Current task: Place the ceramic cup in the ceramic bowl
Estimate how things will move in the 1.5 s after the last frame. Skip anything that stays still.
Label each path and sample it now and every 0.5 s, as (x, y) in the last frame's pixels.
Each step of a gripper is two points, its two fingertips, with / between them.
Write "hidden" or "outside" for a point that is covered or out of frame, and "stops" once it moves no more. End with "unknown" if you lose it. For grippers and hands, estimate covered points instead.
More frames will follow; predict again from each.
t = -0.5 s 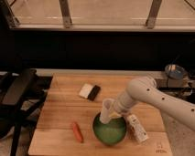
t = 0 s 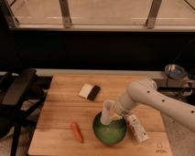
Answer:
white ceramic cup: (108, 112) (109, 113) (110, 115) (110, 117)
robot's right gripper: (111, 118)/(110, 116) (111, 122)/(111, 113) (114, 129)/(111, 107) (114, 129)/(111, 106)

